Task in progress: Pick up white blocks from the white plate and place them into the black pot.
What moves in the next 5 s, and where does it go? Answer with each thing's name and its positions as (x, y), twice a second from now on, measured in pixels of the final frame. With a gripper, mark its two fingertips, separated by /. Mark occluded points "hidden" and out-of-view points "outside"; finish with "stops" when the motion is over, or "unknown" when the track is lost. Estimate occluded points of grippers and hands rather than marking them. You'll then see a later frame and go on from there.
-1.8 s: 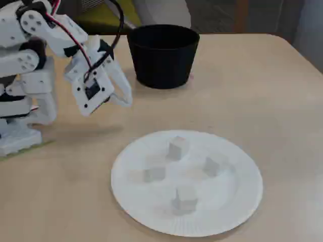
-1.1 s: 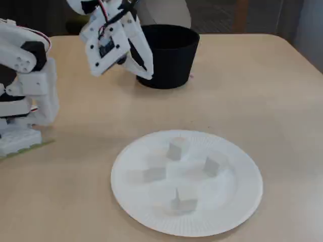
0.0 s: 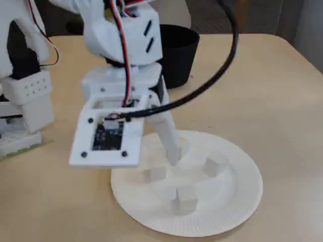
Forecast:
white block: (187, 199) (187, 199) hidden hidden (229, 42) hidden hidden hidden hidden hidden hidden
gripper: (131, 166)/(171, 166) (147, 185)/(194, 183) (159, 196)/(207, 194) (176, 203)/(190, 203) (227, 55)/(240, 47) (162, 18)/(170, 13) (163, 31)/(172, 24) (173, 44)/(173, 44) (178, 97)/(178, 97) (178, 123)/(178, 123) (187, 137)/(211, 122)

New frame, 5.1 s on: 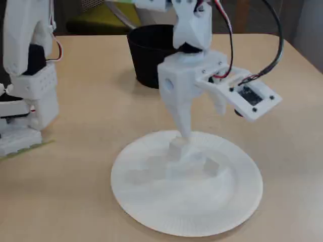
white block: (216, 163) (216, 163) (215, 166) (233, 153) (214, 98) (164, 22) (162, 19) hidden hidden hidden hidden
gripper: (190, 137)/(220, 118) (204, 155)/(229, 136) (202, 176)/(222, 159) (213, 175)/(221, 169) (245, 61)/(255, 53) (158, 14)/(166, 8) (159, 29)/(166, 24) (164, 35)/(173, 28) (150, 92)/(150, 92) (167, 114)/(167, 114) (169, 127)/(186, 112)

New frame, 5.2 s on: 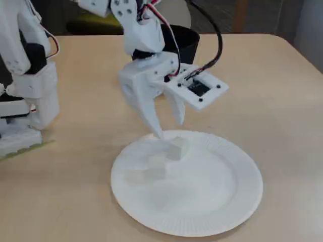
white block: (179, 148) (179, 148) (179, 148) (181, 148) (214, 92) hidden hidden hidden hidden hidden hidden
gripper: (163, 138)/(180, 125) (162, 147)/(187, 128) (169, 158)/(187, 143) (175, 156)/(183, 148) (216, 117)/(224, 109) (202, 22)/(210, 13) (157, 23)/(164, 17) (161, 27)/(175, 14) (169, 32)/(169, 32) (138, 104)/(139, 104) (122, 139)/(158, 136)

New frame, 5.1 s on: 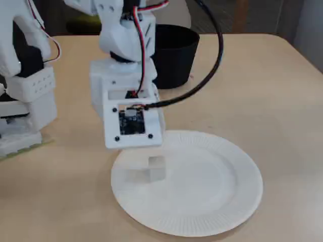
white block: (157, 168) (157, 168) hidden (218, 109) hidden (159, 6) hidden hidden hidden hidden hidden
gripper: (119, 145)/(156, 143) (128, 164)/(166, 160) (147, 175)/(160, 173) (226, 74)/(237, 66) outside (162, 16)/(165, 7) (168, 18)/(169, 15) outside (129, 74)/(129, 74) (122, 111)/(122, 111) (122, 111)/(122, 111)

